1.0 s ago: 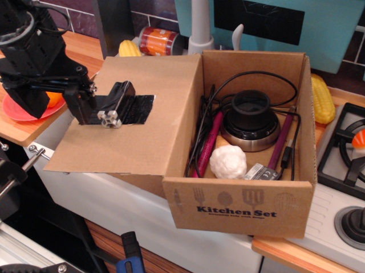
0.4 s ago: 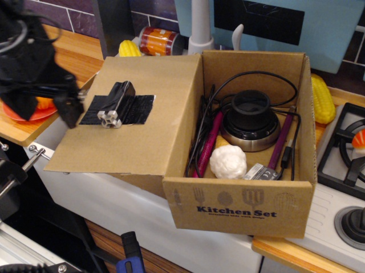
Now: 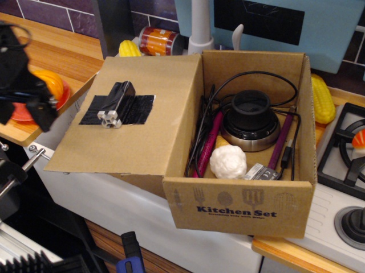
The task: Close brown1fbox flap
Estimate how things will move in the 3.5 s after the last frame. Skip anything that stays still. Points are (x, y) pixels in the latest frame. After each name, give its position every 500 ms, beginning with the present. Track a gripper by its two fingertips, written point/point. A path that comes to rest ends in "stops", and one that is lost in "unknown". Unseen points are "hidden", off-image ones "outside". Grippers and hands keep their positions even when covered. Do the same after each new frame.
cardboard box flap: (130, 115) (130, 115) (131, 114) (138, 97) (147, 77) (195, 85) (252, 100) (257, 109)
brown cardboard box: (245, 142) (245, 142) (246, 141) (251, 140) (255, 140) (251, 139) (255, 139) (255, 137)
black robot gripper: (4, 123)/(46, 131) (15, 135)/(49, 136) (39, 146)/(67, 138) (48, 115)/(80, 103) (59, 68)/(98, 58) (116, 73)/(168, 78) (180, 81)/(240, 96) (229, 97)/(288, 105)

